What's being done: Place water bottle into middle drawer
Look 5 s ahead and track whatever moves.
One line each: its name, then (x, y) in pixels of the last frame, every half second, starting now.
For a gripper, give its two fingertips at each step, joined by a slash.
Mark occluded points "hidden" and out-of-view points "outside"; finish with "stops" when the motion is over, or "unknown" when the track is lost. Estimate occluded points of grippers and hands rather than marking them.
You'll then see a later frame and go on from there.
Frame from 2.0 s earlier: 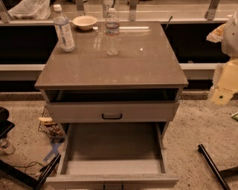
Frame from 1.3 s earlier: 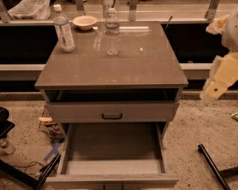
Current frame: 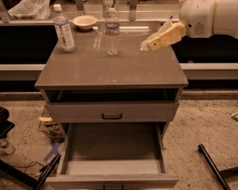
clear water bottle with red and blue label: (112, 32) (112, 32) (112, 32) (112, 32) (112, 32) (111, 33) (105, 34) (104, 34) (103, 35) (99, 25) (98, 13)
robot gripper with yellow fingers: (142, 47)/(179, 0) (135, 48)/(167, 1) (115, 48)/(141, 13) (99, 48)/(124, 25) (95, 47)/(118, 26) (95, 43)/(113, 26) (95, 38)/(106, 28) (96, 37)/(104, 29) (95, 37)/(102, 29) (91, 26)/(98, 19) (88, 11)/(96, 6)

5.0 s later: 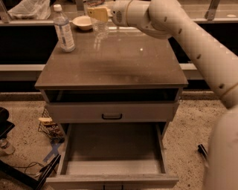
clear water bottle with red and blue label: (98, 13) (107, 14) (104, 27) (112, 77) (157, 115) (170, 122) (170, 123) (161, 125) (147, 131) (142, 139) (137, 147)
robot gripper with yellow fingers: (88, 11)/(96, 6) (96, 14)/(104, 8) (91, 31)/(102, 23) (101, 81)/(113, 69) (147, 118)/(158, 106) (162, 127)/(172, 115) (162, 127)/(171, 115) (155, 129)/(162, 118) (142, 135)/(148, 124) (137, 143)/(143, 131) (133, 151)/(138, 138)

